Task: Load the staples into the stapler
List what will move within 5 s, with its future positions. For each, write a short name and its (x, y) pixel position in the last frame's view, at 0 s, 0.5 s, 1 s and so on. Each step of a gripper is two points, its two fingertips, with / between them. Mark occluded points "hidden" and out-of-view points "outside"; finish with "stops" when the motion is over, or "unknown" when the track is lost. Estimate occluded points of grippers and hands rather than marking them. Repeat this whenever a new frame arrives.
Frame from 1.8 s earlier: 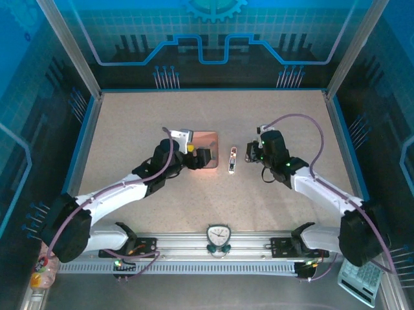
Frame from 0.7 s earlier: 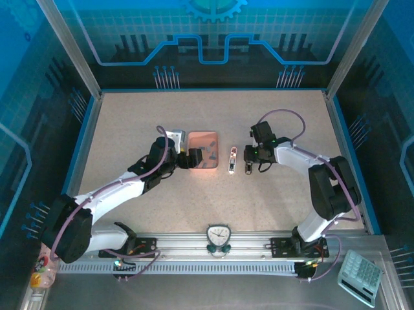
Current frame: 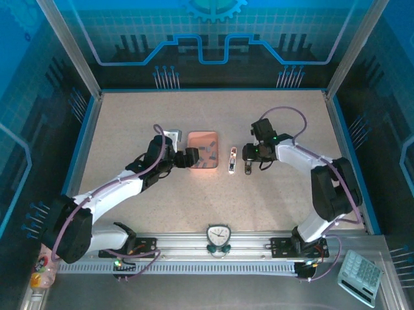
grey staple strip: (201, 159) hidden hidden hidden hidden hidden hidden (246, 205) (246, 205) (246, 205) hidden
robot's left gripper: (179, 152)/(196, 152) (169, 148)/(185, 145) (157, 153)/(172, 146) (156, 153)/(170, 144) (156, 153)/(170, 145) (156, 153)/(170, 145) (167, 155)/(181, 150) (175, 160)/(190, 157) (174, 163)/(189, 159) stops
robot's right gripper: (246, 156)/(256, 156) (217, 143)/(227, 139) (197, 156)/(205, 152) (195, 160)/(202, 157) (198, 160)/(203, 158) (199, 158)/(202, 156) (215, 157)/(219, 155) (241, 194)/(246, 193) (243, 198)/(251, 197) (243, 205)/(249, 204) (244, 203)/(247, 202)

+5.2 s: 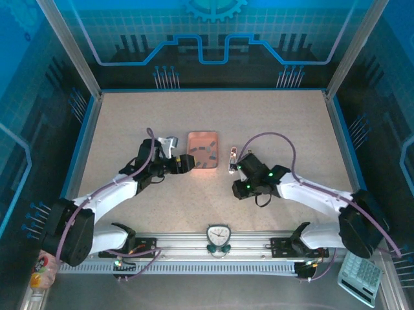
grey staple strip: hidden hidden (218, 172) (217, 171) (217, 171) (218, 172) hidden hidden hidden hidden (249, 201)
robot's left gripper: (183, 162)/(195, 161) (202, 154)/(209, 173) (213, 162)/(213, 181) (219, 161)/(219, 177) (220, 164)/(220, 176) (220, 169)/(220, 176) (233, 179)/(233, 186) (245, 190)/(245, 197) (247, 200)/(247, 206) (248, 199)/(249, 210) (243, 175)/(249, 189)
robot's right gripper: (236, 191)/(239, 190) (223, 175)/(225, 174) (219, 172)/(220, 171) (219, 171)/(219, 170) (219, 171)/(219, 170) (223, 170)/(223, 168) (260, 159)/(267, 161) (275, 165)/(284, 170) (279, 168)/(288, 173) (279, 172)/(288, 176) (273, 178)/(283, 181)

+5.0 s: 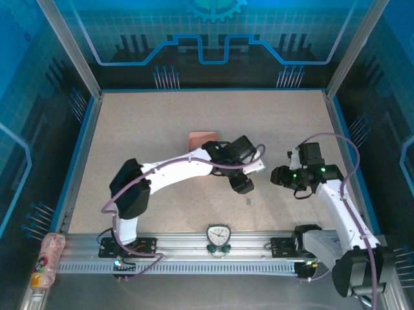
robot's left gripper: (242, 175)/(248, 188) (210, 160)/(223, 167) (194, 150)/(207, 153) (191, 152)/(204, 154) (187, 150)/(201, 151) (175, 134)/(191, 134) (176, 140)/(192, 139) stops
robot's right gripper: (273, 178)/(283, 181) (255, 192)/(264, 192) (246, 198)/(254, 198) (245, 201)/(251, 200) (247, 199)/(250, 198) (248, 171)/(251, 171) (246, 165)/(248, 165) stops

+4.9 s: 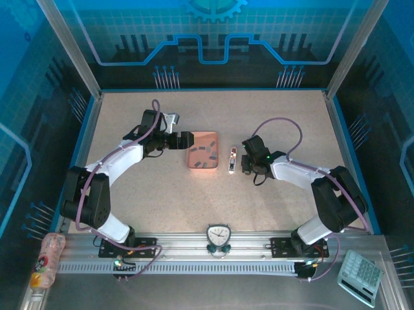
robot's left gripper: (177, 141)/(193, 140) (177, 141)/(193, 140) (177, 141)/(193, 140) (177, 141)/(193, 140) (179, 143)/(194, 141) (165, 146)/(178, 139) (157, 146)/(170, 138) (158, 147)/(170, 139) (158, 148)/(171, 139) (158, 148)/(171, 139) (163, 147)/(176, 142)
robot's right gripper: (248, 163)/(250, 163) (248, 164)/(250, 164) (248, 165)/(250, 165) (247, 163)/(253, 163) (234, 148)/(242, 148) (203, 141)/(210, 138) (198, 148)/(204, 142) (197, 152)/(202, 146) (199, 150)/(202, 146) (201, 148)/(202, 147) (211, 145)/(212, 143)

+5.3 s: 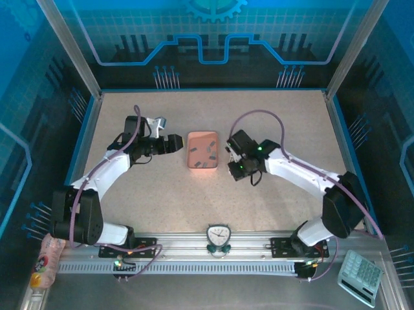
robot's left gripper: (171, 145)/(183, 143) (175, 142)/(187, 142) (176, 147)/(189, 148) (176, 147)/(189, 148) (176, 146)/(189, 148) (176, 146)/(189, 148) (176, 147)/(189, 149) (179, 145)/(191, 147) (206, 136)/(218, 140) (232, 139)/(242, 144) (236, 146)/(245, 150)
robot's right gripper: (236, 172)/(238, 171) (254, 195)/(257, 195) (253, 198)/(256, 198) (254, 193)/(261, 193) (252, 198)/(259, 197) (251, 199)/(257, 198) (253, 200)/(256, 199) (250, 186)/(252, 186) (253, 182)/(256, 182) stops

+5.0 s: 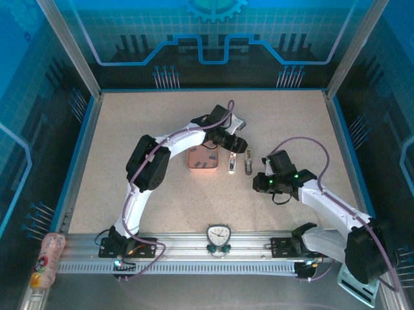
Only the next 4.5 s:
pink tray: (203, 150) (203, 150) (203, 150) (203, 150) (203, 150) (201, 148) (197, 143) stops
robot's left gripper: (236, 145)/(245, 150) (236, 149)/(244, 153) (232, 153)/(239, 157) (225, 150)/(235, 154) (227, 162)/(238, 165) (222, 175)/(234, 178) (213, 166)/(227, 169) (222, 172)/(233, 174) (226, 172)/(236, 174) (229, 172)/(239, 174)
robot's right gripper: (255, 184)/(257, 185) (257, 182)/(259, 182) (257, 182)/(259, 183) (255, 181)/(257, 181) (256, 176)/(259, 176) stops

